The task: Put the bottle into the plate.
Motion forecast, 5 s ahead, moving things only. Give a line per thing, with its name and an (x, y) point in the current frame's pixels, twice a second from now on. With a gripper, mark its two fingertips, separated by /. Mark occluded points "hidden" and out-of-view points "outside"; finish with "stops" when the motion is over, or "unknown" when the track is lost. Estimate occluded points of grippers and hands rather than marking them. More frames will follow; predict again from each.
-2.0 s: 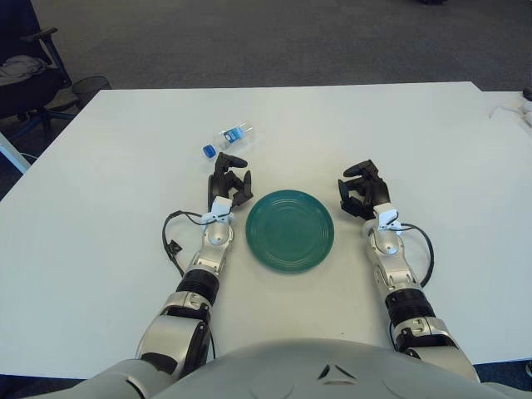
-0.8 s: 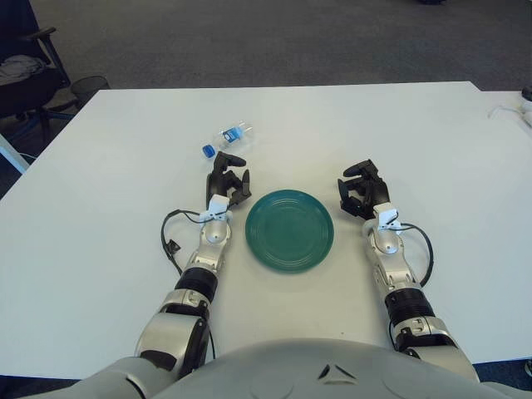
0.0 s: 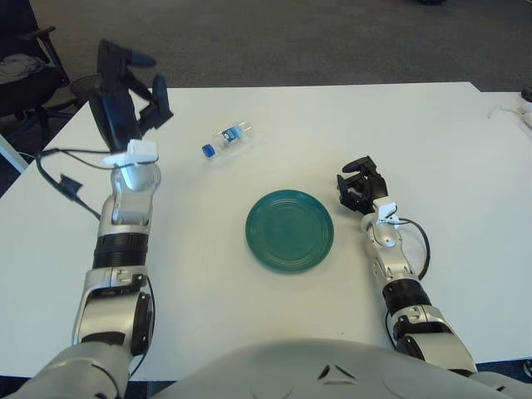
left gripper: (159, 75)/(155, 62) (180, 54)/(177, 38) (210, 73)/(203, 45) (244, 115)/(236, 87) (244, 129)/(236, 104) (241, 131)/(233, 102) (232, 136)/(224, 95) (229, 138)/(226, 95) (229, 145)/(230, 104) stops
right gripper: (339, 175)/(343, 170) (336, 173)/(341, 168) (335, 171)/(339, 166) (332, 169)/(336, 163) stops

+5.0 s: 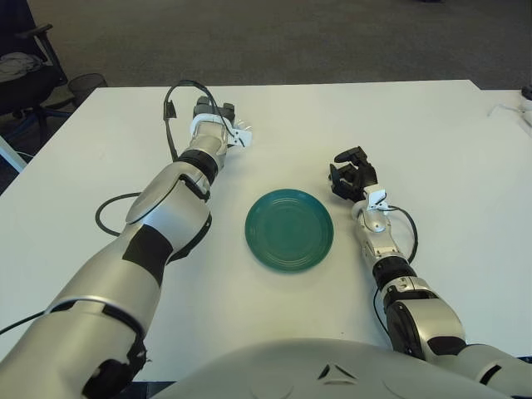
clear plastic bottle with blue cap: (229, 140) (229, 140) (229, 140) (229, 140) (229, 140) (229, 141) (228, 143) (228, 148) (230, 151) stops
left gripper: (229, 145)/(230, 106) (232, 150)/(234, 116) (234, 158)/(239, 124) (235, 159)/(239, 124) (235, 160)/(238, 124) (234, 160)/(236, 124) (235, 159)/(234, 125) (238, 159)/(232, 129) (239, 161)/(233, 130) stops

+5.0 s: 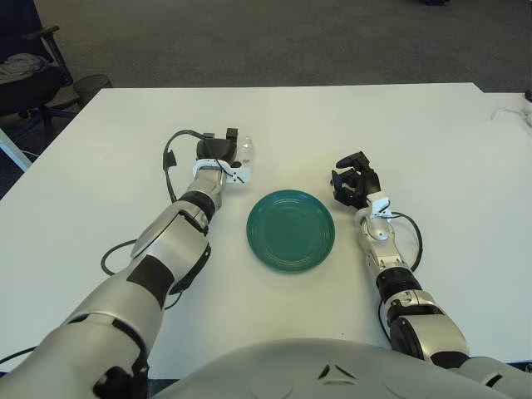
left gripper: (239, 164)/(233, 132) (239, 164)/(232, 133) (235, 167)/(234, 133) (232, 169)/(235, 134) (231, 172)/(236, 136) (237, 175)/(237, 138) (239, 175)/(236, 136) (235, 175)/(236, 138) (231, 176)/(237, 138) stops

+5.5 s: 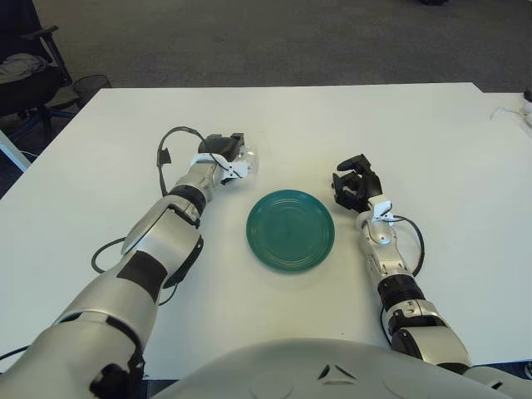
clear plastic bottle with blue cap: (234, 160) (248, 123) (269, 104) (282, 118) (296, 163) (288, 205) (288, 222) (287, 221) (292, 220) (293, 216) (291, 210)
left gripper: (232, 178)/(240, 142) (254, 137)/(251, 106) (272, 121)/(275, 83) (282, 136)/(297, 101) (282, 180)/(315, 155) (268, 212)/(310, 202) (269, 221)/(311, 220) (267, 221)/(309, 220) (272, 222)/(312, 217) (270, 221)/(325, 203) (269, 220)/(331, 189)

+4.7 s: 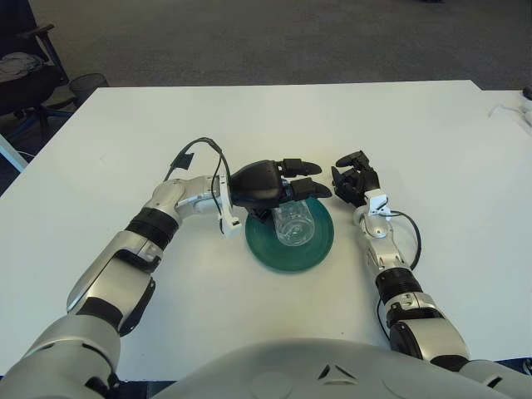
clear plastic bottle with blue cap: (291, 214) (291, 208) (291, 203) (290, 201) (287, 210) (283, 217) (283, 221) (283, 220) (284, 214) (294, 226) (297, 233)
left gripper: (266, 220)/(331, 195) (271, 220)/(330, 186) (276, 219)/(330, 177) (274, 217)/(328, 177) (268, 219)/(330, 192) (263, 223)/(333, 204) (262, 225)/(334, 209) (262, 223)/(335, 208) (265, 216)/(338, 202) (272, 205)/(345, 197) (278, 198)/(351, 196)
right gripper: (333, 168)/(337, 164) (334, 167)/(337, 164) (335, 166)/(338, 164) (335, 168)/(338, 164) (336, 169)/(338, 166) (336, 169)/(338, 166) (335, 171)/(338, 167) (336, 172)/(338, 168) (337, 172)/(339, 168) (341, 188)/(337, 168) (340, 203)/(332, 169)

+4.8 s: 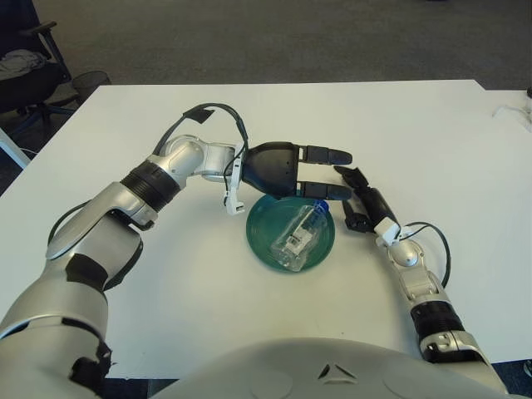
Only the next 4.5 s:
clear plastic bottle with blue cap: (301, 236) (290, 229) (288, 223) stops
left gripper: (277, 198)/(351, 195) (279, 199)/(352, 197) (278, 195)/(349, 186) (270, 184)/(338, 151) (269, 177)/(324, 113) (265, 153)/(283, 72) (239, 121)/(235, 76) (227, 123)/(222, 104) (233, 145)/(230, 128) (238, 168)/(238, 152)
right gripper: (344, 200)/(335, 168) (334, 206)/(328, 170) (351, 162)/(354, 147) (342, 168)/(345, 158) (339, 170)/(341, 163) (338, 170)/(342, 164) (339, 170)/(342, 165) (340, 171)/(343, 166) stops

